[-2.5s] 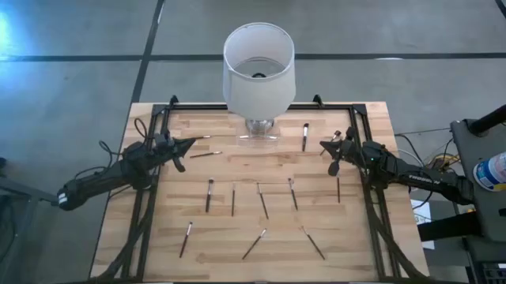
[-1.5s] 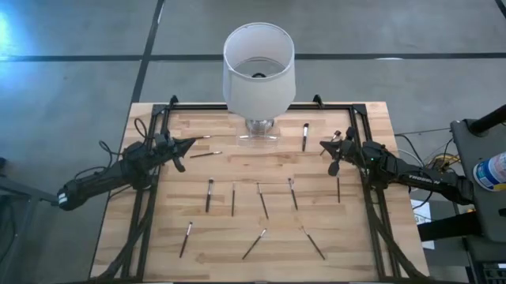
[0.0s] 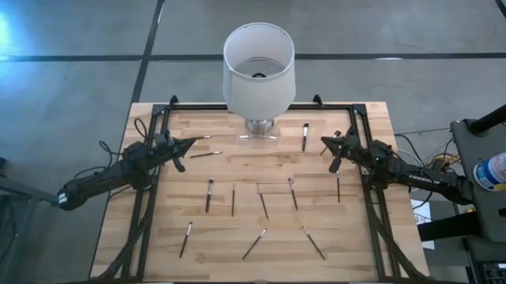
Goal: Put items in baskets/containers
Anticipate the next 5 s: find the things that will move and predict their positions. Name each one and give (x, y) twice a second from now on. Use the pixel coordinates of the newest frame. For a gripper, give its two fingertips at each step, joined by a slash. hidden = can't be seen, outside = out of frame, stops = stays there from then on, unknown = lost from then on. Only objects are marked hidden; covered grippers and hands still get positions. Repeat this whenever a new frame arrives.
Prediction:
black makeup brush with silver ferrule: (293, 194) (293, 194) (293, 194) (293, 194) (293, 194) (293, 194) (293, 194) (292, 192) (290, 189) (287, 182) (282, 160)
robot's left gripper: (195, 141)/(195, 141) (195, 139)/(195, 139) (190, 132)/(190, 132) (190, 132)/(190, 132) (196, 140)/(196, 140) (199, 144)/(199, 144) (201, 147)/(201, 147) stops
robot's right gripper: (321, 138)/(321, 138) (322, 136)/(322, 136) (307, 151)/(307, 151) (289, 164)/(289, 164) (288, 170)/(288, 170) (289, 172)/(289, 171) (287, 182)/(290, 180) (289, 186)/(293, 183) (290, 185)/(291, 185) (276, 170)/(276, 170) (274, 138)/(275, 138)

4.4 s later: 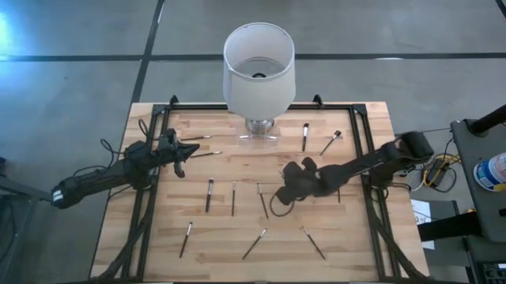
black makeup brush with silver ferrule: (288, 186) (283, 165) (279, 143) (273, 131) (271, 131) (271, 132) (273, 133) (272, 134) (270, 134) (270, 134) (275, 132)
robot's right gripper: (281, 174)/(282, 174) (274, 143)/(275, 143) (275, 124)/(275, 124) (270, 124)/(271, 124) (271, 125)/(271, 125) (274, 125)/(274, 125) (276, 133)/(277, 132) (264, 127)/(269, 123) (261, 124)/(265, 121) (263, 124)/(263, 123) (271, 116)/(272, 116)

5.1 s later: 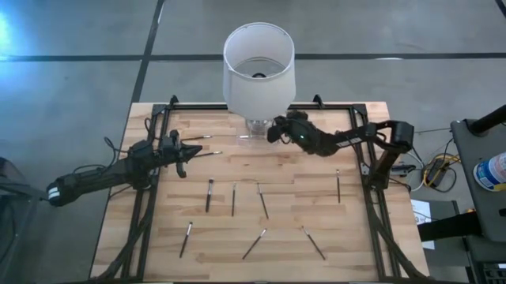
robot's left gripper: (203, 149)/(203, 149) (203, 149)/(203, 149) (203, 149)/(203, 149) (203, 149)/(203, 149) (203, 149)/(203, 149) (203, 149)/(203, 149) (203, 149)/(203, 149) (204, 149)/(204, 149) (205, 158)/(205, 158) (213, 151)/(213, 151) (218, 150)/(219, 152)
robot's right gripper: (274, 116)/(275, 116) (284, 114)/(285, 114) (283, 114)/(283, 114) (284, 108)/(284, 108) (283, 109)/(283, 109) (281, 117)/(281, 117) (275, 117)/(278, 116) (279, 123)/(282, 121) (286, 142)/(286, 142) (288, 151)/(288, 151) (288, 152)/(288, 152)

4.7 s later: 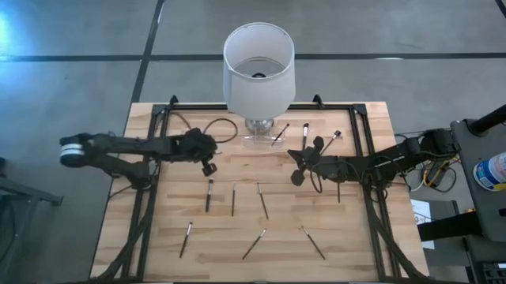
slim dark-tipped makeup brush: (206, 155) (206, 155) (206, 155) (206, 156) (202, 160) (203, 161) (203, 160) (203, 159) hidden (197, 174) (205, 185)
robot's left gripper: (215, 150)/(215, 151) (217, 147)/(218, 149) (218, 150)/(219, 152) (217, 153)/(218, 154) (216, 154)/(216, 154) (215, 150)/(215, 150) (216, 152)/(216, 154) (216, 152)/(217, 154) (215, 155)/(215, 157) (211, 162)/(211, 164) (200, 160)/(202, 162)

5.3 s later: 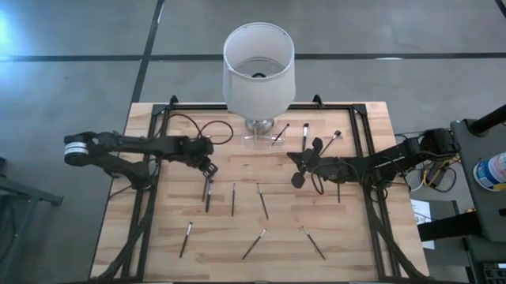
slim dark-tipped makeup brush: (206, 185) (206, 185) (207, 185) (207, 185) (205, 185) (205, 185) (206, 183) (210, 180) (214, 176) (214, 165) (214, 153)
robot's left gripper: (208, 161)/(210, 163) (207, 164)/(208, 166) (209, 168)/(211, 169) (209, 167)/(211, 168) (205, 167)/(207, 168) (205, 167)/(207, 168) (205, 168)/(206, 169) (208, 168)/(208, 168) (220, 159)/(220, 159) (222, 129)/(222, 129) (227, 125)/(227, 125)

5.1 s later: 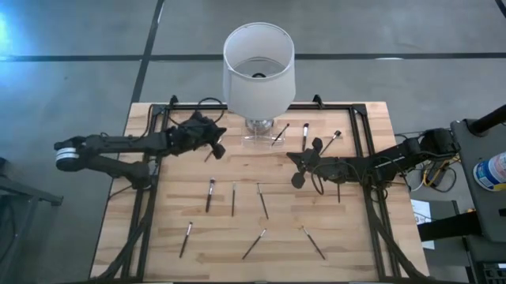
slim dark-tipped makeup brush: (213, 151) (221, 155) (229, 159) (234, 163) (238, 167) (242, 170) stops
robot's left gripper: (225, 128)/(225, 128) (217, 135)/(217, 136) (224, 139)/(225, 141) (212, 146)/(213, 147) (201, 131)/(202, 131) (191, 113)/(191, 113) (191, 111)/(191, 111) (192, 114)/(192, 114) (195, 122)/(195, 122) (202, 136)/(202, 136) (201, 146)/(201, 146)

